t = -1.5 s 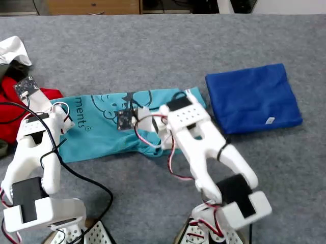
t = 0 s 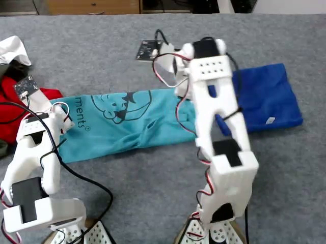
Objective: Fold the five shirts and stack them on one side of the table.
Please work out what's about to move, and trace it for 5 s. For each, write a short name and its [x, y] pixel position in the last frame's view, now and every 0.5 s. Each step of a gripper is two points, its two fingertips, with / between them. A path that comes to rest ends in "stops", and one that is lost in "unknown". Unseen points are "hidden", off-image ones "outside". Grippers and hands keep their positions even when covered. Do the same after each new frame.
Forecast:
left gripper: [71, 124]/[66, 128] [71, 124]/[66, 128] [71, 124]/[66, 128] [71, 124]/[66, 128] [71, 124]/[66, 128] [71, 124]/[66, 128] [61, 123]/[56, 128] [49, 121]/[44, 128] [43, 124]/[37, 131] [59, 137]/[51, 142] [57, 137]/[49, 141]
right gripper: [194, 107]/[197, 104] [195, 111]/[199, 108] [197, 114]/[200, 111] [197, 118]/[201, 115] [194, 124]/[197, 121] [161, 135]/[164, 132] [159, 126]/[162, 123] [165, 112]/[169, 109] [171, 101]/[174, 98] stops

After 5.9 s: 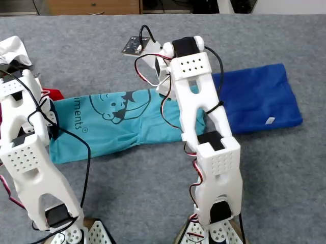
teal printed shirt: [125, 122] [125, 122] [125, 122] [124, 122] [124, 122] [123, 122] [123, 122] [124, 122] [125, 123] [129, 122] [144, 121]
left gripper: [57, 136]/[54, 139] [57, 134]/[54, 137] [55, 134]/[52, 137] [53, 133]/[50, 137] [53, 134]/[48, 138] [53, 136]/[46, 140] [57, 137]/[49, 141] [60, 137]/[53, 141] [62, 137]/[57, 140] [68, 135]/[65, 138] [108, 130]/[104, 132]
right gripper: [171, 102]/[174, 99] [184, 96]/[188, 94] [200, 94]/[204, 91] [216, 91]/[220, 88] [219, 100]/[223, 97] [217, 113]/[220, 109] [217, 120]/[220, 116] [218, 120]/[221, 117] [218, 119]/[221, 116] [220, 115]/[223, 112] [228, 101]/[232, 99]

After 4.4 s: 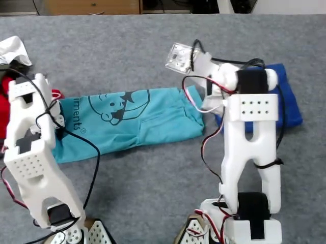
teal printed shirt: [126, 123] [143, 121] [155, 118] [160, 117] [162, 115] stops
left gripper: [63, 136]/[60, 139] [103, 131]/[99, 133] [143, 126]/[139, 127] [172, 117]/[168, 119] [191, 113]/[187, 114] [188, 104]/[181, 105] [143, 77]/[134, 79] [96, 80]/[87, 85] [110, 88]/[99, 94] [126, 95]/[115, 101] [127, 100]/[121, 103]
right gripper: [219, 117]/[222, 114] [226, 104]/[230, 102] [242, 81]/[247, 80] [274, 83]/[279, 84] [280, 84]/[284, 85] [276, 84]/[281, 84] [247, 82]/[251, 82] [189, 83]/[194, 82] [179, 83]/[184, 81] [184, 87]/[189, 85] [192, 88]/[197, 86]

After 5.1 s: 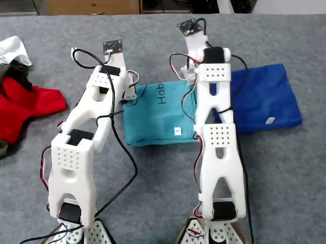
right gripper: [194, 88]/[198, 86] [197, 80]/[202, 78] [198, 94]/[203, 91] [196, 116]/[201, 113] [199, 133]/[204, 130] [203, 134]/[210, 130] [199, 136]/[210, 131] [189, 137]/[205, 135] [186, 135]/[202, 133] [183, 131]/[200, 131] [187, 127]/[195, 128]

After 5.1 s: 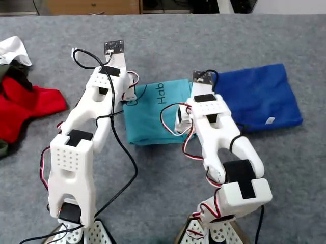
teal printed shirt: [165, 112] [163, 111] [163, 110] [163, 110] [163, 110] [163, 108] [165, 106] [195, 86] [226, 70] [253, 71] [259, 81]
left gripper: [127, 101]/[122, 103] [124, 95]/[118, 98] [120, 97]/[113, 99] [124, 92]/[109, 101] [128, 94]/[113, 104] [127, 93]/[123, 96] [127, 87]/[123, 89] [157, 71]/[153, 74] [187, 60]/[183, 64] [213, 65]/[209, 71] [218, 59]/[213, 73]
right gripper: [188, 127]/[194, 127] [190, 125]/[194, 125] [190, 125]/[194, 125] [190, 125]/[194, 125] [190, 125]/[194, 125] [190, 125]/[194, 125] [191, 121]/[195, 121] [219, 102]/[223, 103] [248, 87]/[253, 89] [273, 88]/[277, 90] [276, 94]/[280, 95]

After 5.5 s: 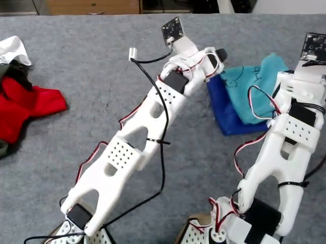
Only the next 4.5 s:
left gripper: [224, 53]/[216, 75] [209, 58]/[201, 74] [188, 59]/[180, 71] [144, 45]/[138, 53] [113, 35]/[106, 43] [97, 35]/[90, 44] outside outside [80, 94]/[74, 95] [91, 102]/[85, 105]
right gripper: [279, 99]/[283, 100] [274, 104]/[281, 106] [271, 106]/[281, 109] [278, 100]/[287, 103] [283, 104]/[289, 107] [288, 97]/[293, 99] [269, 93]/[273, 93] [249, 88]/[254, 87] [237, 87]/[242, 86] [238, 98]/[242, 96]

